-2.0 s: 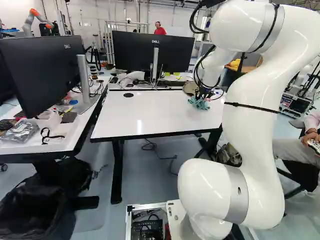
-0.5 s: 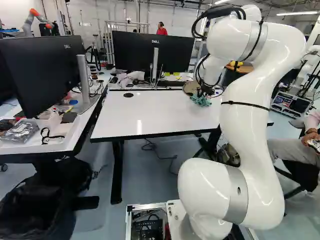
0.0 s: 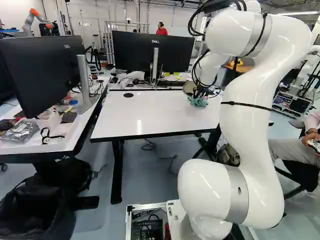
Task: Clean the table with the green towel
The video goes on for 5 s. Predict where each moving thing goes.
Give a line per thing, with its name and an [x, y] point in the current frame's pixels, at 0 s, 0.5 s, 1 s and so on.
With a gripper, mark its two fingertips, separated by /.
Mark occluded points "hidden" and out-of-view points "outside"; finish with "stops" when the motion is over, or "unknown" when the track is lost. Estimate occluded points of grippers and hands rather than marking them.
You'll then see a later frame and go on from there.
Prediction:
green towel: [198, 101] [198, 104] [202, 104] [200, 104] [197, 104] [198, 105] [199, 106] [198, 107] [195, 108] [192, 108] [189, 105]
robot's right gripper: [195, 102]/[198, 103] [196, 106]/[199, 106] [201, 107]/[204, 107] [199, 104]/[202, 104] [195, 104]/[198, 105] [195, 107]/[198, 108] [197, 109]/[200, 109] [196, 104]/[199, 105] [191, 106]/[195, 106] [190, 108]/[193, 109] [190, 108]/[193, 109]

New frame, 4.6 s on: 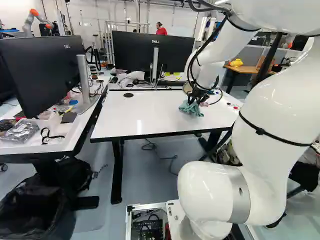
green towel: [191, 109] [189, 104] [186, 100] [182, 96] [177, 92] [171, 89] [168, 87] [166, 86] [166, 97] stops
robot's right gripper: [190, 108]/[193, 109] [190, 108]/[193, 109] [186, 102]/[189, 103] [181, 96]/[184, 96] [176, 92]/[179, 93] [171, 90]/[174, 90] [167, 87]/[170, 87] [165, 85]/[168, 86] [160, 84]/[175, 85] [159, 84]/[175, 84] [160, 86]/[177, 86]

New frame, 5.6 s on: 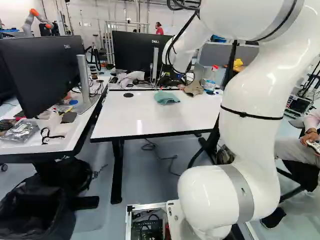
robot's right gripper: [162, 89]/[179, 89] [164, 92]/[182, 92] [166, 95]/[186, 96] [168, 97]/[187, 97] [167, 97]/[187, 98] [167, 98]/[186, 99] [166, 101]/[186, 101] [165, 103]/[185, 104] [164, 106]/[185, 106] [164, 108]/[185, 108] [164, 109]/[186, 109]

